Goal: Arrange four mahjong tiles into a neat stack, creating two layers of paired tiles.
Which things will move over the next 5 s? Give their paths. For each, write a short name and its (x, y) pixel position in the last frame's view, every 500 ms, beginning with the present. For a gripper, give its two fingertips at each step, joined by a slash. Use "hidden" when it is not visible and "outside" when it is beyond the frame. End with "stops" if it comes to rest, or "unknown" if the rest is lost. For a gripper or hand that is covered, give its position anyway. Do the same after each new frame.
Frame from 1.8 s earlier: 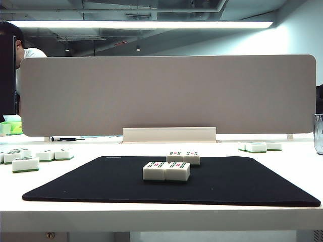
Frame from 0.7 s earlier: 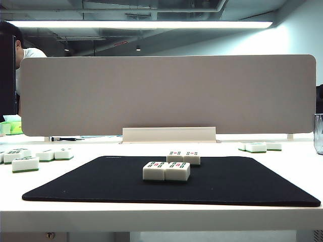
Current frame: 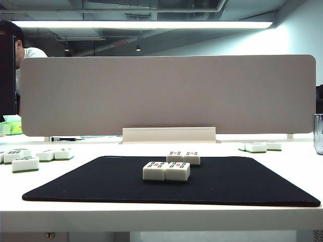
robot's left gripper: outside outside outside outside outside outside (61, 25)/(62, 24) (116, 71)/(116, 70) (131, 97)/(131, 97) (151, 133)/(152, 133) (160, 128)/(172, 124)

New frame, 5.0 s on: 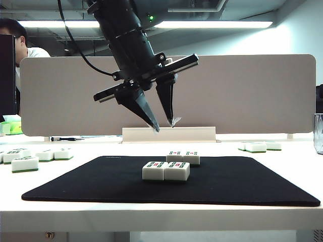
white and green mahjong tile: (155, 171) (155, 171) (154, 171) (156, 163) (172, 120) (175, 129) (172, 140) (171, 143) (172, 143) (174, 145) (174, 147)
white and green mahjong tile: (177, 172) (177, 172) (176, 172) (178, 164) (193, 118) (193, 127) (189, 139) (187, 142) (189, 142) (190, 144) (191, 147)
robot's left gripper: (160, 129)/(172, 124) (139, 145)/(182, 133) (140, 172)/(187, 169) (151, 172)/(184, 171) (175, 119)/(204, 114) (169, 124)/(195, 118) (173, 144)/(199, 140) (169, 144)/(195, 141) (172, 143)/(198, 140) (173, 147)/(199, 145) (172, 148)/(201, 146)

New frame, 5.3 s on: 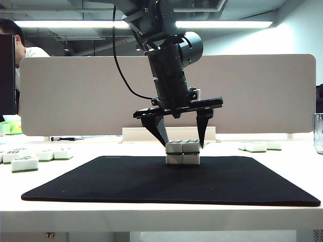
robot's left gripper: (172, 148)/(201, 145) (172, 147)/(202, 144) (172, 148)/(201, 145) (170, 148)/(203, 145) (168, 149)/(202, 146) (166, 149)/(204, 146) (161, 98)/(199, 92) (177, 25)/(177, 25) (177, 13)/(177, 13) (157, 11)/(158, 11) (71, 5)/(72, 5)

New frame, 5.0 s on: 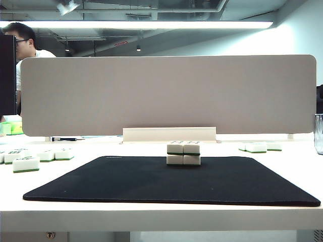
robot's left gripper: (69, 6)/(70, 6) outside outside outside outside outside stops

